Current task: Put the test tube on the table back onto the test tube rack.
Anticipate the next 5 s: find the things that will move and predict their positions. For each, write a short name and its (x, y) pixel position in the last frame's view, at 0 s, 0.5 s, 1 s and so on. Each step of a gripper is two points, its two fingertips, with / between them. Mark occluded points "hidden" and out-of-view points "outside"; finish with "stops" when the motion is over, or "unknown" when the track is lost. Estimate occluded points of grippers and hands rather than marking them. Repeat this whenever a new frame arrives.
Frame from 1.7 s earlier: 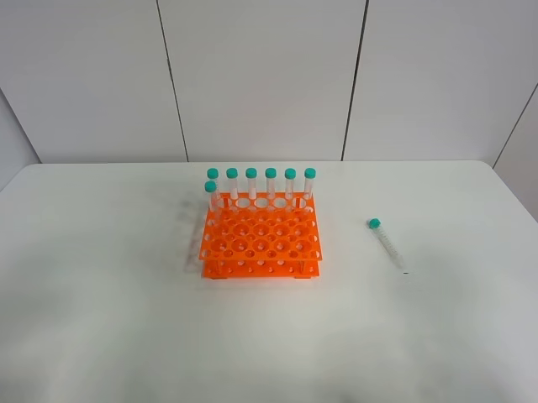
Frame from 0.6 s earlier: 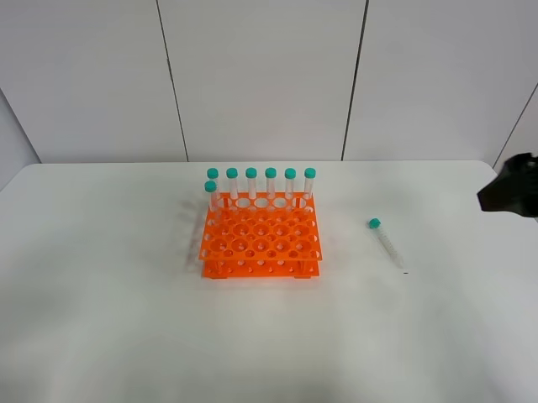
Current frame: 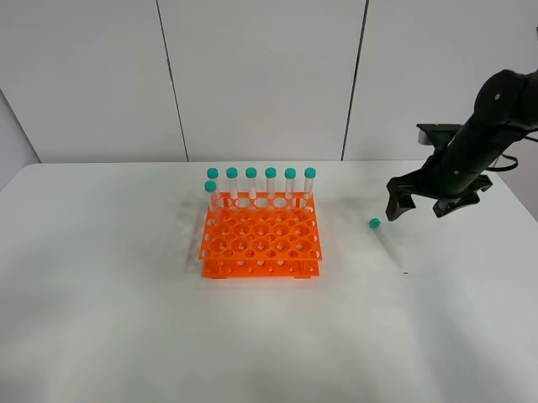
clear test tube with green cap: (388, 243) (388, 243) (388, 243) (388, 243) (388, 243) (393, 226) (428, 202) (417, 197) (359, 206) (302, 216) (283, 212)
right gripper: (390, 220)/(438, 217) (386, 225)/(432, 220) (382, 230)/(426, 224) (376, 245)/(420, 238) (376, 253)/(415, 247) (386, 238)/(408, 234) (424, 215)/(437, 211) (413, 210)/(426, 208) (356, 219)/(367, 221) (300, 227)/(309, 233) (282, 223)/(291, 231)

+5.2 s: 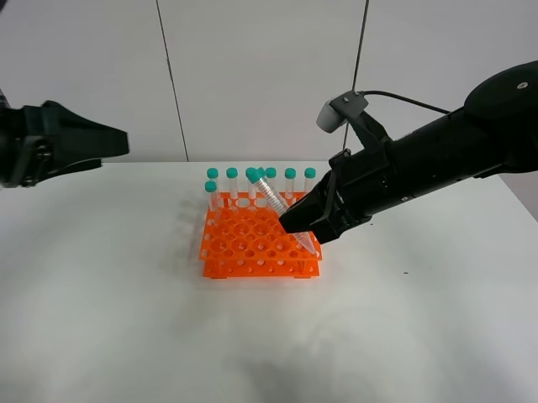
clear test tube with green cap: (282, 211) (279, 214) (278, 218) (276, 218) (274, 218) (271, 217) (271, 217) (272, 218) (267, 219) stops
left gripper: (128, 143)/(101, 162) (230, 154)/(204, 173) (256, 157)/(230, 176) (260, 164)/(235, 183) (265, 165)/(241, 184) (267, 166)/(243, 185) (268, 166)/(245, 186) (267, 168)/(245, 186) (266, 171)/(241, 188) (265, 172)/(240, 190) (257, 175)/(243, 186)
right gripper: (280, 222)/(289, 230) (276, 225)/(286, 233) (275, 229)/(285, 237) (274, 227)/(283, 237) (271, 226)/(281, 235) (268, 224)/(276, 233) (266, 224)/(275, 233) (267, 225)/(276, 234) (263, 227)/(271, 236) stops

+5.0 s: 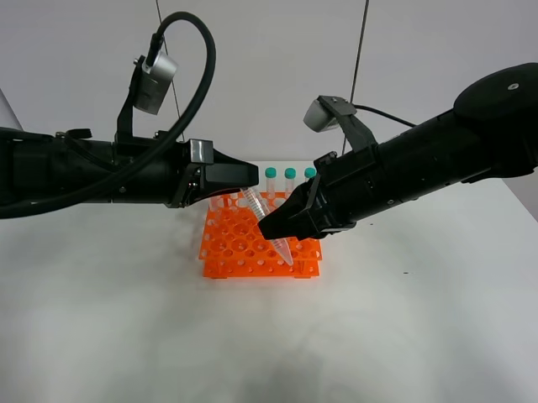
clear test tube with green cap: (265, 220) (266, 220) (266, 220) (266, 220) (266, 220) (266, 220) (266, 216) (267, 197) (267, 179) (263, 160) (235, 135)
left gripper: (257, 175)/(243, 186) (258, 175)/(244, 186) (258, 175)/(244, 186) (258, 175)/(244, 186) (258, 175)/(244, 186) (258, 175)/(244, 186) (258, 171)/(243, 181) (256, 150)/(241, 162) (255, 130)/(239, 143) (250, 109)/(234, 123) (230, 89)/(215, 99)
right gripper: (259, 228)/(269, 237) (251, 233)/(287, 233) (330, 191)/(367, 181) (414, 176)/(471, 167) (445, 193)/(510, 185) (483, 260)/(536, 254) outside outside outside outside outside

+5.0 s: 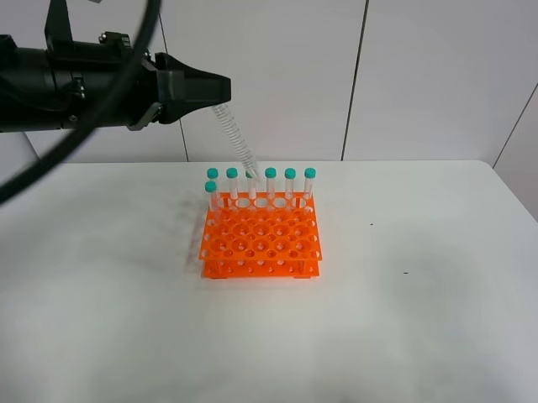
clear test tube with green cap: (235, 135) (242, 151) (249, 167) (236, 179) (234, 190) (233, 194) (233, 200) (232, 208) stops
left gripper: (230, 89)/(215, 99) (248, 121)/(234, 123) (267, 153)/(252, 148) (253, 161)/(237, 156) (249, 173)/(234, 167) (246, 176)/(232, 169) (247, 185)/(233, 177) (248, 197)/(234, 187) (248, 199)/(234, 189) (248, 198)/(233, 188) (245, 159)/(236, 145)

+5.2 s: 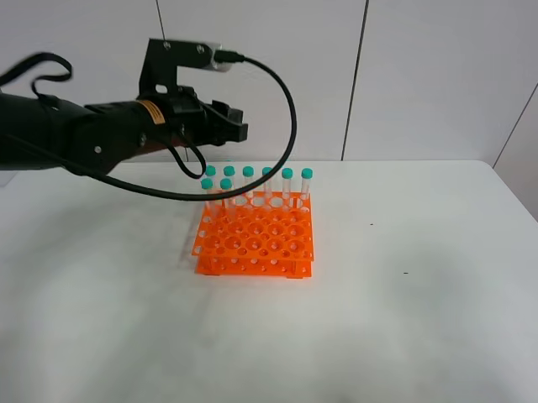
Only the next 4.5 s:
left gripper: (244, 133)/(238, 117) (189, 166)/(155, 160) (115, 179)/(79, 179) (81, 215)/(39, 216) (49, 249)/(0, 250) outside outside outside outside outside

